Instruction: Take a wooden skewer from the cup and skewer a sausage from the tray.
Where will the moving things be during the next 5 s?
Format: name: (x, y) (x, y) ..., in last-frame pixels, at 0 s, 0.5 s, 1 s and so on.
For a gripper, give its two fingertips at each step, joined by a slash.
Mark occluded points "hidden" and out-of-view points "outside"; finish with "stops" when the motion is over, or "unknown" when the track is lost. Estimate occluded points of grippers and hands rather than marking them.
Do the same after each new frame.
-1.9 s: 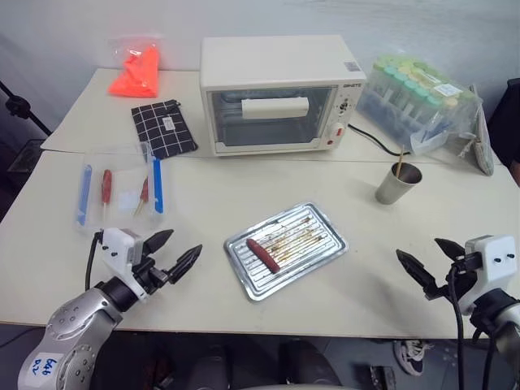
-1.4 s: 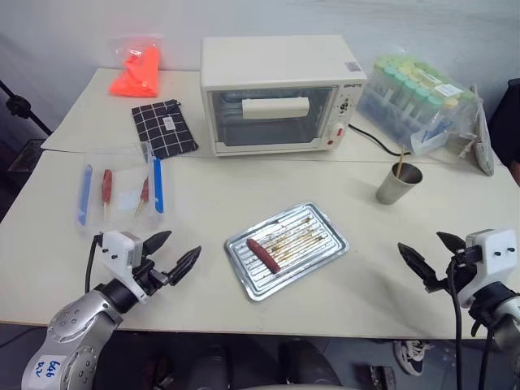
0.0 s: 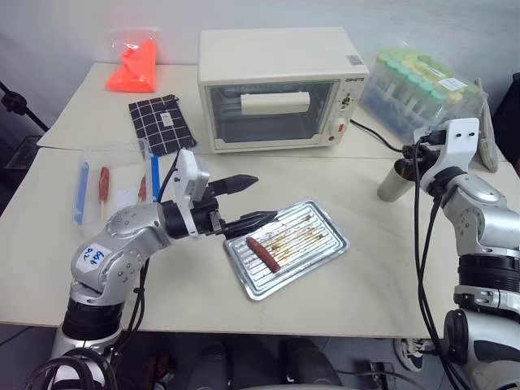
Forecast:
wooden skewer: hidden (402, 172) (408, 171) hidden hidden (426, 95) (372, 137) (348, 149) (330, 153) (326, 148) (327, 146)
left gripper: (258, 179)/(278, 213) (262, 165)/(282, 200) (263, 160)/(283, 194) (263, 158)/(284, 191) (262, 158)/(284, 191) (262, 154)/(284, 189) (273, 148)/(298, 178) (297, 141)/(324, 170) (321, 126)/(348, 158) (313, 137)/(337, 163) (314, 139)/(333, 158)
right gripper: (402, 149)/(407, 146) (444, 89)/(448, 83) (423, 133)/(427, 128) (408, 151)/(413, 147) (408, 152)/(412, 148) (443, 81)/(444, 74) (396, 117)/(397, 110) (370, 132)/(371, 125) (350, 136)/(349, 129) (349, 131)/(348, 123) (351, 127)/(349, 119)

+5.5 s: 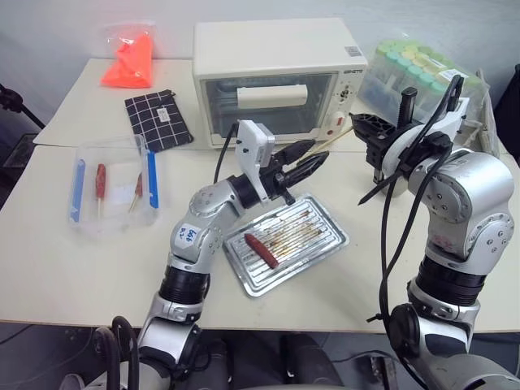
wooden skewer: (327, 144) (298, 149) (262, 155) (210, 176) (198, 192) (186, 207) (191, 206) (192, 204) (193, 204) stops
red sausage: (262, 251) (262, 251) (263, 251) (264, 251) (265, 250) (266, 249) (265, 247) (262, 243) (260, 241) (260, 240) (265, 238)
left gripper: (315, 141)/(329, 152) (285, 150)/(292, 156) (244, 159)/(248, 164) (194, 178)/(196, 182) (182, 193)/(183, 197) (169, 207)/(171, 211) (174, 205)/(176, 209) (176, 204)/(178, 208) (177, 204)/(179, 208) (176, 204)/(178, 208) (179, 201)/(181, 205)
right gripper: (353, 124)/(350, 115) (341, 144)/(348, 130) (325, 167)/(344, 150) (305, 201)/(331, 178) (285, 236)/(312, 220) (264, 271)/(292, 262) (262, 262)/(283, 247) (258, 253)/(274, 238) (253, 247)/(266, 234) (253, 242)/(262, 232) (259, 239)/(266, 230)

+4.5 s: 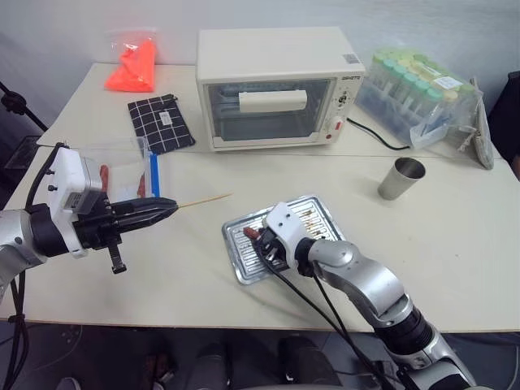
wooden skewer: (193, 204) (195, 201) (225, 206) (251, 218) (256, 221) (258, 221) (260, 222) (273, 217) (291, 217) (277, 219) (176, 191)
red sausage: (260, 240) (265, 238) (311, 230) (322, 224) (324, 226) (324, 228) (324, 230) (322, 224) (327, 223) (314, 220) (205, 175)
left gripper: (176, 204)/(178, 208) (179, 201)/(181, 205) (207, 204)/(208, 208) (233, 213)/(232, 217) (237, 215)/(237, 220) (239, 215)/(239, 220) (241, 215)/(241, 220) (255, 210)/(255, 215) (274, 210)/(273, 216) (260, 216)/(260, 221) (163, 196)/(165, 201)
right gripper: (253, 242)/(262, 232) (259, 239)/(266, 230) (302, 236)/(307, 223) (315, 231)/(318, 217) (316, 233)/(319, 219) (317, 234)/(319, 221) (317, 236)/(320, 222) (315, 230)/(319, 217) (309, 230)/(310, 215) (308, 229)/(308, 197) (310, 195)/(316, 153)

